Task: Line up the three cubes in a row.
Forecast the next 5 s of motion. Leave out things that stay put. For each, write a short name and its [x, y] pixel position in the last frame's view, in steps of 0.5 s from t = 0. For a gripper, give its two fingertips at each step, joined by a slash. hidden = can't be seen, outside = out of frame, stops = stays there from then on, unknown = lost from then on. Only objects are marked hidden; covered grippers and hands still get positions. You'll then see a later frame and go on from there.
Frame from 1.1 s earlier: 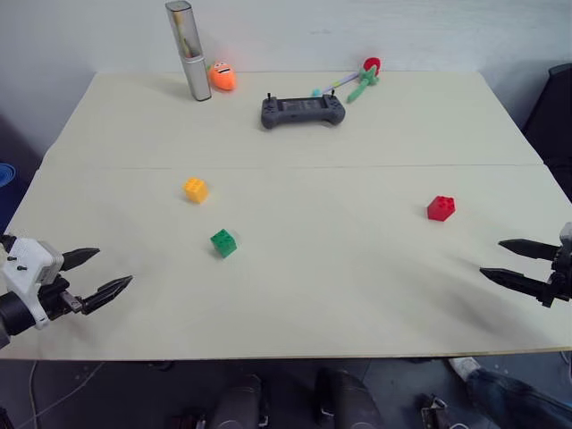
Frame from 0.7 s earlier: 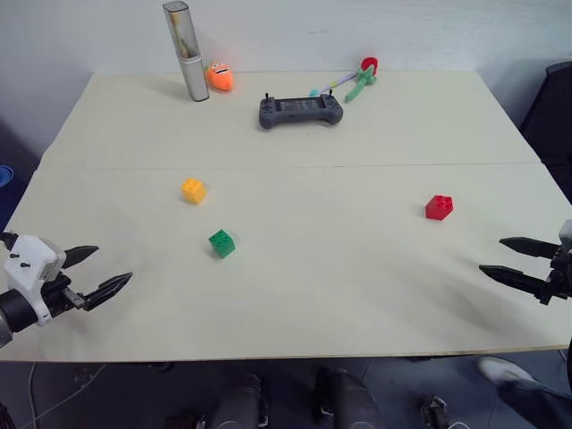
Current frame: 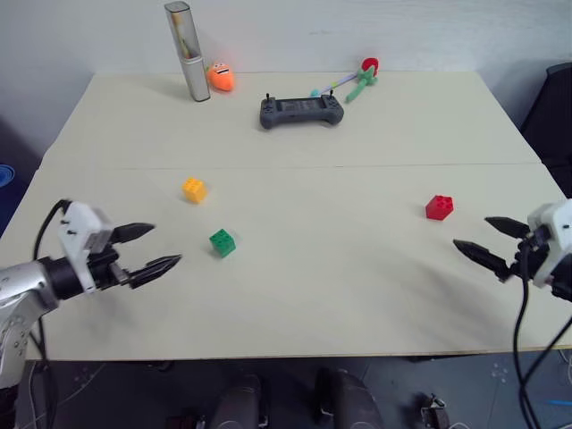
red cube: [439, 207] [439, 207] [439, 207] [420, 206] [370, 278] [356, 287] [355, 288] [360, 290] stops
green cube: [223, 243] [223, 243] [223, 243] [223, 243] [223, 243] [223, 243] [224, 243] [228, 240] [228, 240] [250, 255] [272, 270]
left gripper: [156, 226]/[182, 256] [210, 215]/[228, 255] [241, 211]/[255, 256] [249, 212]/[261, 257] [257, 252]/[256, 304] [245, 254]/[247, 304] [209, 258]/[222, 299] [169, 256]/[197, 284] [214, 224]/[237, 250] [243, 242]/[256, 266] [273, 259]/[274, 282]
right gripper: [484, 218]/[452, 240] [466, 206]/[436, 217] [448, 201]/[425, 205] [424, 198]/[400, 206] [354, 271]/[356, 290] [346, 270]/[349, 298] [355, 251]/[359, 296] [357, 235]/[359, 283] [358, 228]/[357, 279] [362, 242]/[364, 293] [366, 256]/[370, 307]

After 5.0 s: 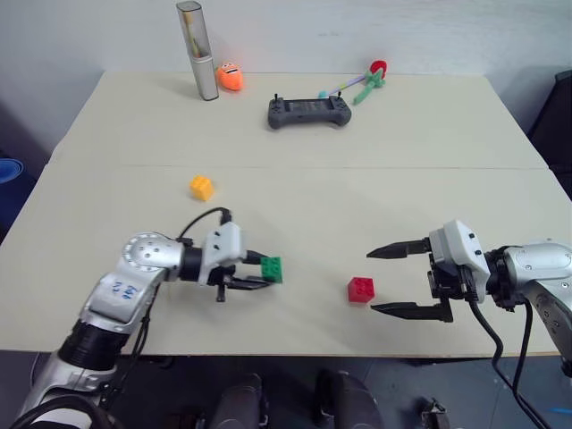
green cube: [272, 270] [297, 283] stops
yellow cube: [201, 188] [201, 188] [201, 188] [201, 188] [201, 188] [201, 188] [201, 187] [209, 200] [236, 262] [240, 275] [236, 276]
left gripper: [273, 259]/[274, 282] [299, 272]/[299, 296] [296, 272]/[295, 303] [205, 254]/[222, 288] [155, 226]/[185, 248] [182, 194]/[209, 214] [197, 179]/[220, 196] [207, 192]/[221, 206] [238, 250]/[244, 274] [245, 263]/[247, 288] [228, 265]/[227, 297]
right gripper: [366, 256]/[370, 307] [372, 262]/[373, 314] [371, 259]/[371, 310] [364, 240]/[366, 291] [374, 239]/[374, 286] [378, 240]/[374, 287] [381, 241]/[373, 288] [382, 244]/[376, 292] [388, 268]/[387, 317] [387, 273]/[387, 322] [396, 270]/[395, 318]

